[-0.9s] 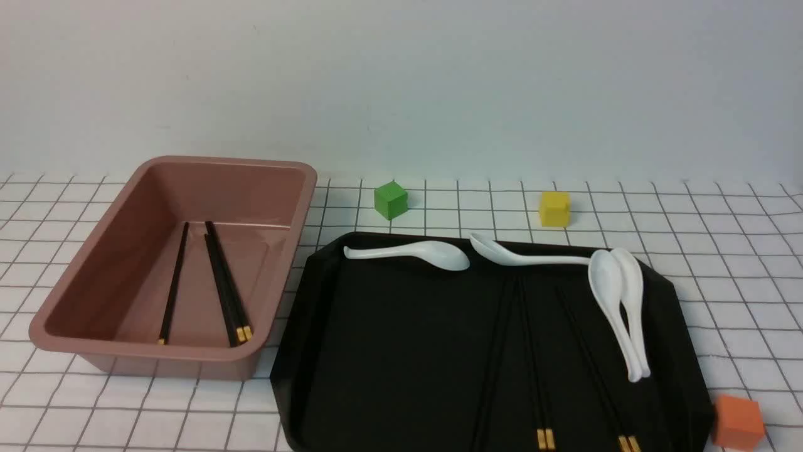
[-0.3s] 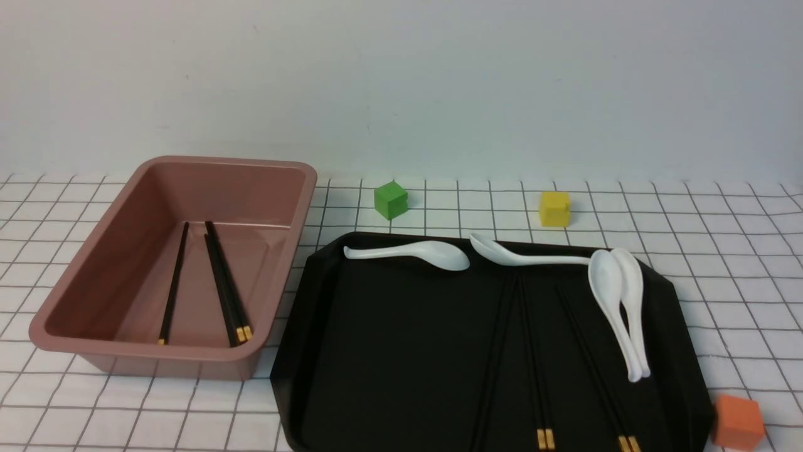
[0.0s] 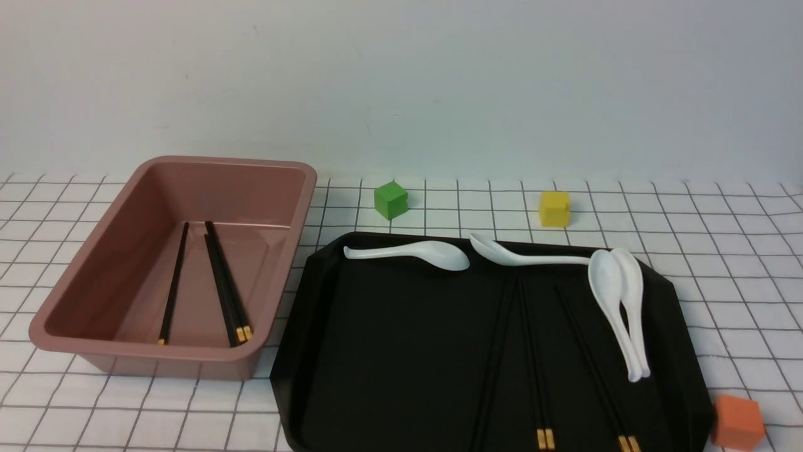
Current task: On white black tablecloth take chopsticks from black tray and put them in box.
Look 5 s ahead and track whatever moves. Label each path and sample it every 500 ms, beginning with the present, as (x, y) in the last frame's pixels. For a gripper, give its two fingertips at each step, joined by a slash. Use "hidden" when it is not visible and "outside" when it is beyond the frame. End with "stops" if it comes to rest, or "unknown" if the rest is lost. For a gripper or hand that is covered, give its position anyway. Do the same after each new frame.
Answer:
black chopsticks with gold ends: (493, 368) (493, 368) (493, 368) (493, 368) (492, 368) (489, 371) (419, 349) (250, 289) (159, 261) (188, 280) (199, 288)
robot's left gripper: outside (62, 427)/(56, 420) outside (405, 433)/(405, 433) (475, 383)/(516, 393) (469, 413)/(505, 425) (474, 417)/(484, 421) (326, 222)/(338, 222) (155, 268)/(167, 264) (152, 266)/(163, 264) (113, 367)/(113, 367)

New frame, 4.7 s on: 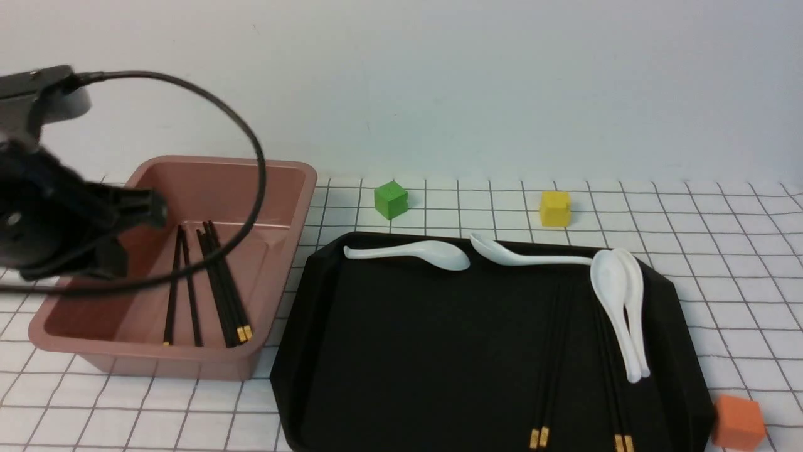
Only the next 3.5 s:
robot's left gripper: (119, 263)/(119, 263) (113, 392)/(113, 392) (113, 382)/(113, 382) (78, 383)/(78, 383) outside outside stops

